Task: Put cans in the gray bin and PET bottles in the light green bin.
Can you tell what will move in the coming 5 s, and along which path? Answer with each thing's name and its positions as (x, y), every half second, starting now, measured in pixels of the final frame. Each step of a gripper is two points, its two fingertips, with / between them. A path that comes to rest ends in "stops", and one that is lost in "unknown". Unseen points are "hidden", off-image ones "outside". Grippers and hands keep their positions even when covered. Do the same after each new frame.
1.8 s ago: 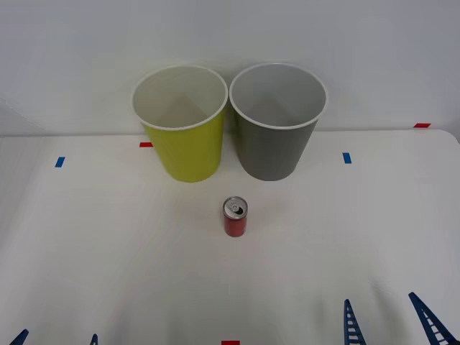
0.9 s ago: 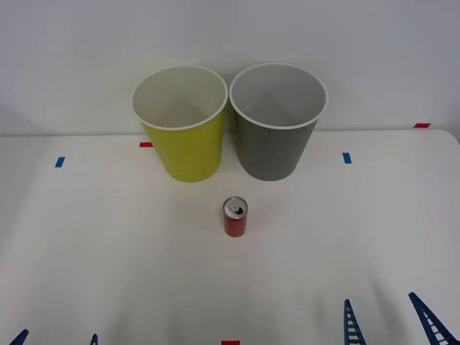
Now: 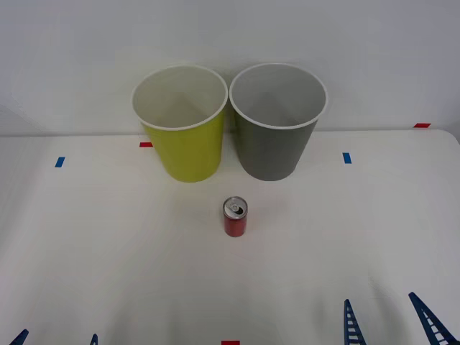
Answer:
red soda can: (235, 216) (235, 216) (235, 216) (235, 216) (235, 216) (235, 216) (235, 216) (235, 216) (235, 216) (235, 211) (234, 206)
robot's left gripper: (92, 338)/(28, 333) (93, 338)/(29, 333) (106, 325)/(50, 307) (147, 294)/(100, 267) (191, 262)/(151, 233) (220, 246)/(183, 217) (244, 233)/(208, 206) (261, 229)/(225, 202) (255, 219)/(231, 201) (240, 208)/(239, 208) (245, 203)/(245, 202)

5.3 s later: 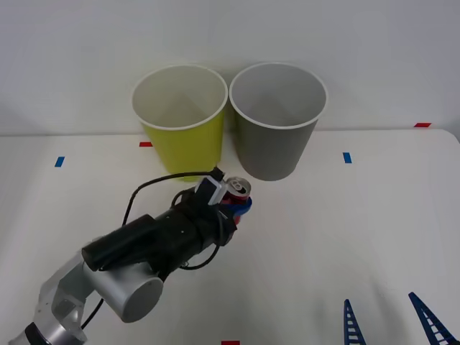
red soda can: (234, 202) (216, 162) (213, 107) (250, 52) (286, 33) (298, 31) (278, 90) hidden hidden hidden hidden
robot's left gripper: (244, 194)/(243, 193) (220, 165)/(219, 165) (220, 98)/(219, 97) (254, 39)/(252, 39) (300, 20)/(298, 19) (311, 21)/(309, 21) (313, 25)/(287, 16) (305, 20)/(255, 3) (240, 85)/(190, 63) (180, 163)/(128, 141) (140, 201)/(85, 185)

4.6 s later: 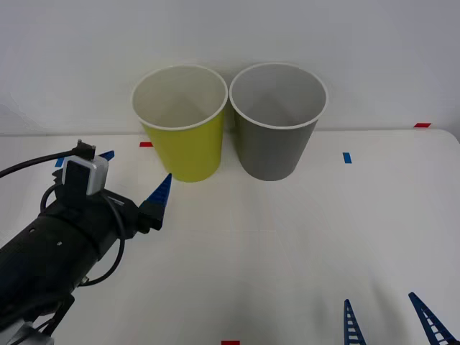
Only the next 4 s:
robot's left gripper: (169, 176)/(116, 155) (137, 201)/(82, 186) (140, 213)/(88, 202) (124, 265)/(69, 253) (109, 297)/(54, 288) (95, 320)/(35, 315) (83, 323)/(19, 324) stops

